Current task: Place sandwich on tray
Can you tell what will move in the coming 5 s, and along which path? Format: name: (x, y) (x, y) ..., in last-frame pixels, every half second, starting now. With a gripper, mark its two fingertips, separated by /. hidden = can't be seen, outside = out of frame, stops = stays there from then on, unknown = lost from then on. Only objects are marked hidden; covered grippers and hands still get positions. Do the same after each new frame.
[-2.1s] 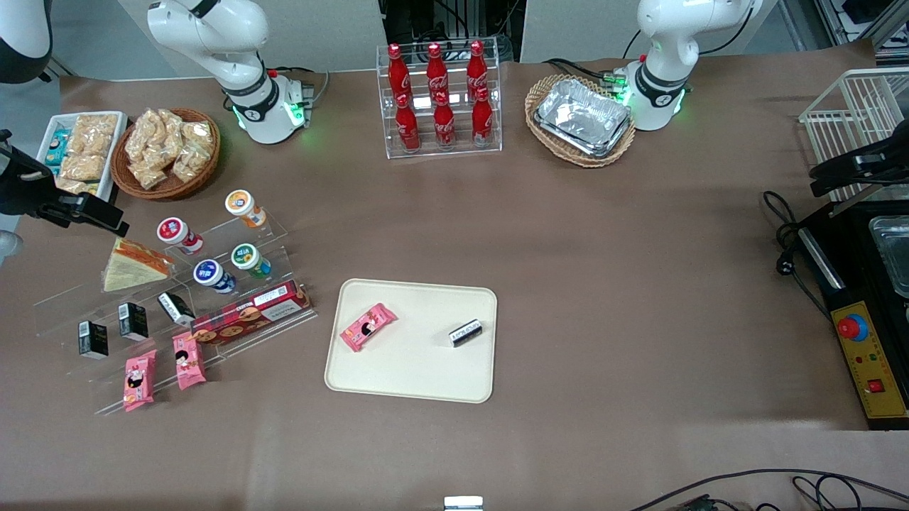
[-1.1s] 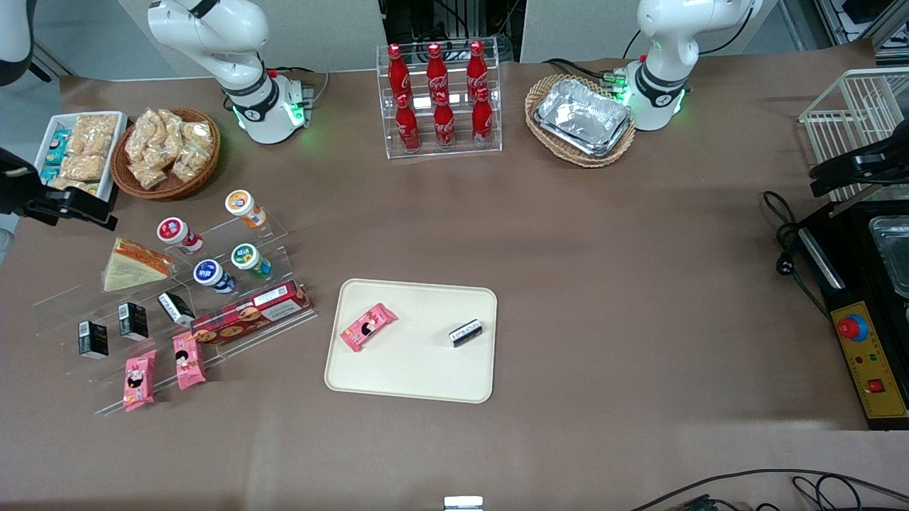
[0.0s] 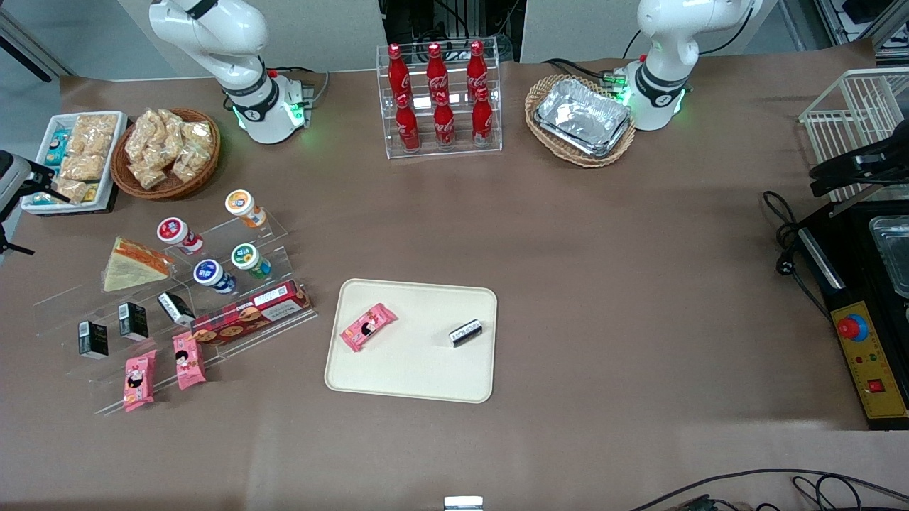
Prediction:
wrapped triangular sandwich: (134, 264) (134, 264) (134, 264) (134, 264) (134, 264) (134, 264) (134, 264) (123, 269) (109, 267) (100, 266) (162, 286)
black robot gripper: (60, 202)/(57, 189) (68, 212)/(70, 197) (89, 208)/(95, 195) (96, 214)/(106, 201) (109, 227)/(121, 214) (121, 240)/(136, 226) (123, 254)/(138, 237) (114, 260)/(127, 244) (97, 258)/(110, 240) (85, 257)/(98, 236) (147, 279)/(161, 258)

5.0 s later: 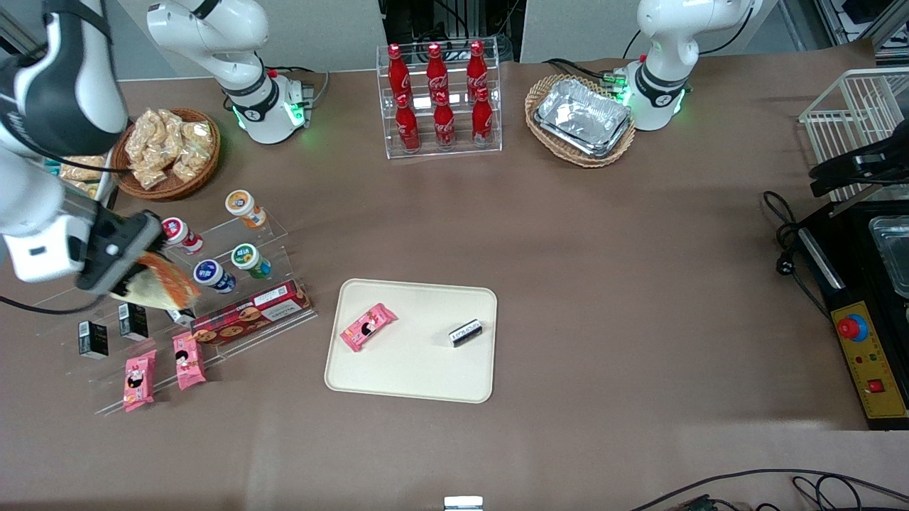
wrapped triangular sandwich: (156, 285) (270, 305) (355, 334) (401, 349) (397, 358) (396, 362) (396, 367) stops
black robot gripper: (141, 278)/(155, 257) (264, 300)/(276, 282) (355, 332)/(365, 315) (402, 352)/(408, 336) (398, 360)/(404, 345) (398, 363)/(403, 349) (398, 367)/(404, 351) (400, 367)/(408, 350) (402, 359)/(413, 340) (386, 338)/(396, 315) (354, 313)/(361, 287)

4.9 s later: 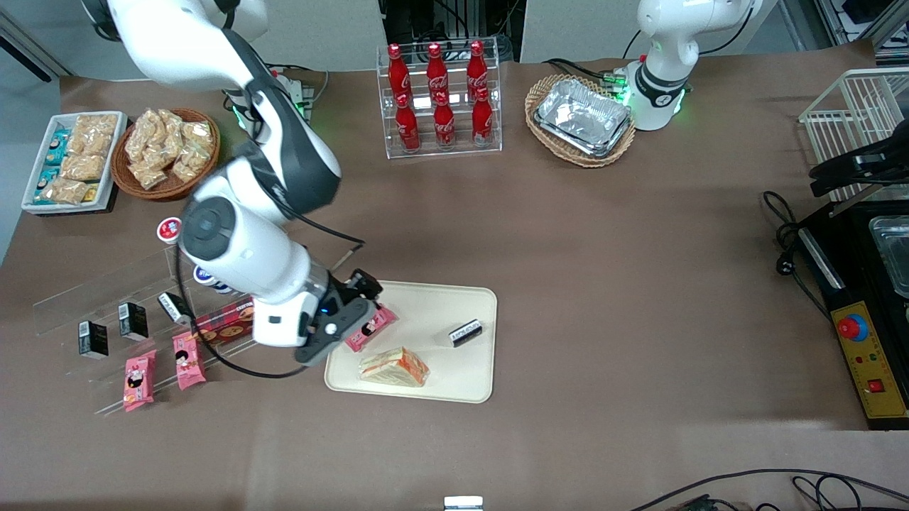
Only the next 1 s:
black robot gripper: (369, 321)/(378, 295) (294, 280)/(293, 255) (190, 258)/(186, 232)

